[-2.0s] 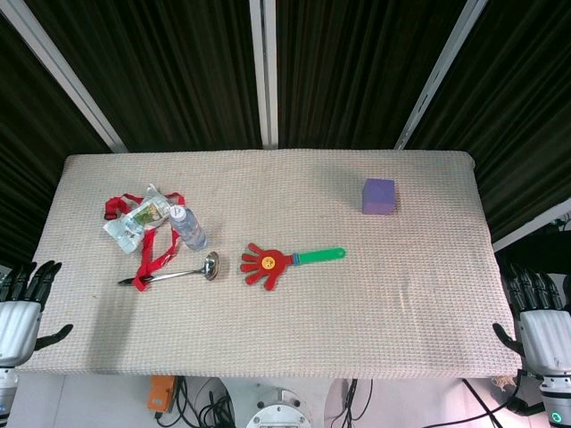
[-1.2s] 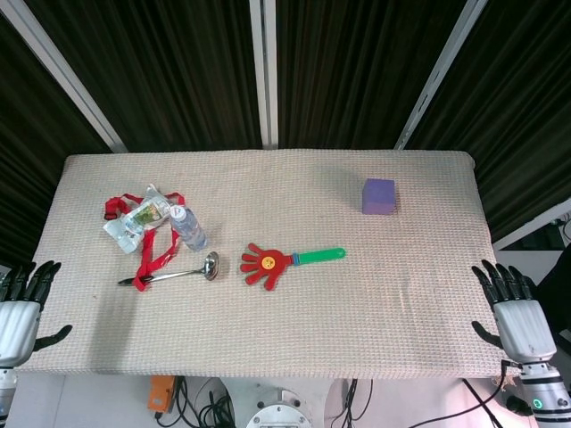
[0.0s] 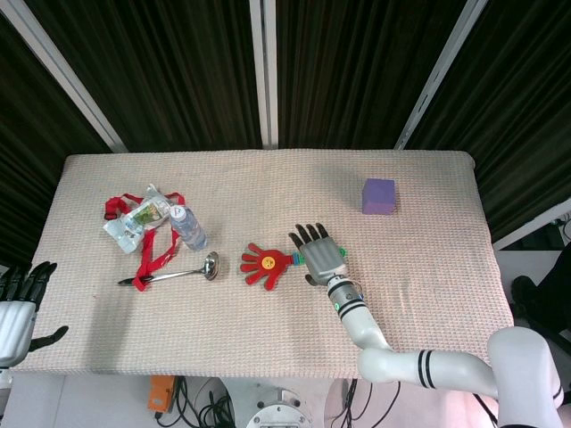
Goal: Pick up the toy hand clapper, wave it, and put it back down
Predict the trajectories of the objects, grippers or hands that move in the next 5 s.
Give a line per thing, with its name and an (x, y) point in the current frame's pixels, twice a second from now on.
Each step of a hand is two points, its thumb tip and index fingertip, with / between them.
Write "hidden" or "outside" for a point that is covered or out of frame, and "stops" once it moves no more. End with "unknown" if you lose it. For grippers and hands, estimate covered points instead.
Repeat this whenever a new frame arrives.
red toy hand clapper: (287, 262) (287, 262) (287, 262) (287, 261) (287, 261) (286, 256) (296, 242) (299, 235) (305, 246) (318, 243) (306, 222)
right robot hand: (306, 276)/(290, 234) (297, 271)/(286, 239) (290, 268)/(284, 247) (289, 267)/(284, 250) (288, 265)/(284, 252) (285, 261)/(282, 249) (298, 249)/(298, 234) (303, 244)/(304, 227) (307, 252)/(304, 237) (319, 250)/(316, 236) (313, 235)/(314, 214)

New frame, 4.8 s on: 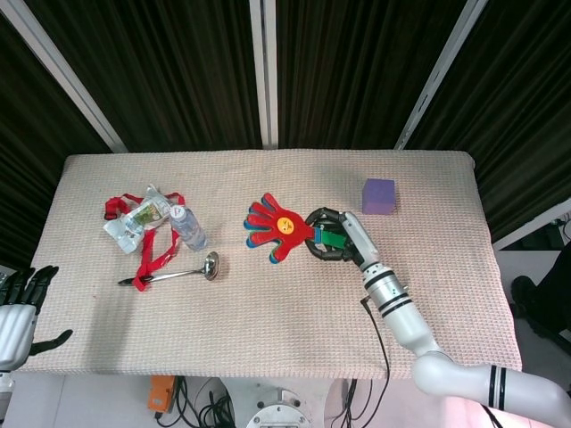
red toy hand clapper: (299, 232) (318, 208) (326, 233) (320, 240) (331, 210) (330, 211) (319, 233) (317, 240) (321, 216) (312, 243) (302, 259)
right robot hand: (307, 241)/(307, 223) (322, 226)/(324, 202) (326, 242)/(323, 225) (319, 245)/(316, 231) (329, 233)/(334, 208) (331, 232)/(335, 207) (322, 240)/(320, 224) (316, 245)/(313, 232) (327, 232)/(328, 211) (314, 251)/(313, 235) (302, 264)/(300, 250)

